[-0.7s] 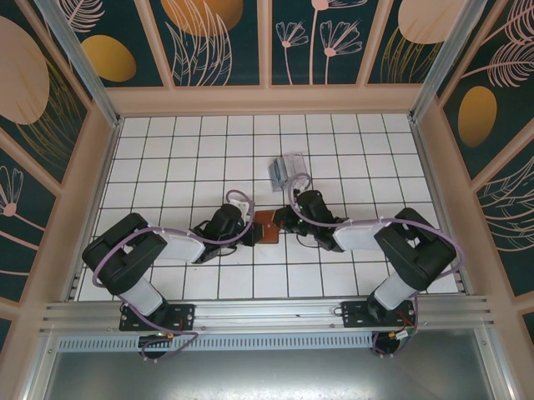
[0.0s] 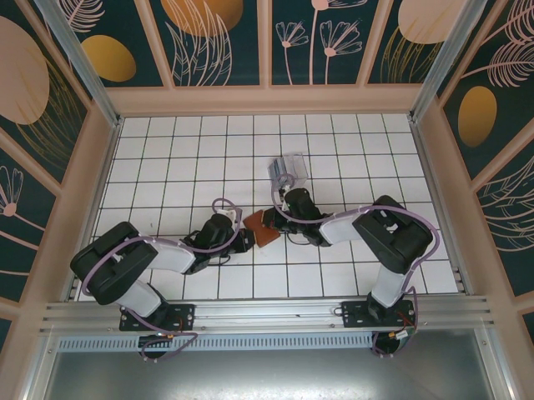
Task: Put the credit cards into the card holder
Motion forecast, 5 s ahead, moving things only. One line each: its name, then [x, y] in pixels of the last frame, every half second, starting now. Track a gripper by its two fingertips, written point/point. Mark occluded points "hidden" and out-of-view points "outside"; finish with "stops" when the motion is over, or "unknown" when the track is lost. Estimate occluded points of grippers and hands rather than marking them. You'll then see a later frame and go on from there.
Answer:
robot's left gripper: [253, 237]/[255, 237] [253, 235]/[255, 235] [252, 234]/[253, 233] [241, 229]/[242, 229] [219, 217]/[224, 216] [197, 218]/[221, 212] [177, 192]/[206, 188] [164, 197]/[197, 202] [147, 199]/[178, 198] [140, 186]/[170, 181] [139, 184]/[169, 178]
robot's right gripper: [263, 217]/[263, 217] [262, 218]/[262, 218] [257, 216]/[257, 216] [256, 217]/[256, 217] [255, 217]/[255, 217] [255, 218]/[258, 217] [258, 182]/[286, 172] [356, 173]/[388, 179] [365, 195]/[394, 201] [363, 179]/[391, 184] [363, 178]/[391, 183]

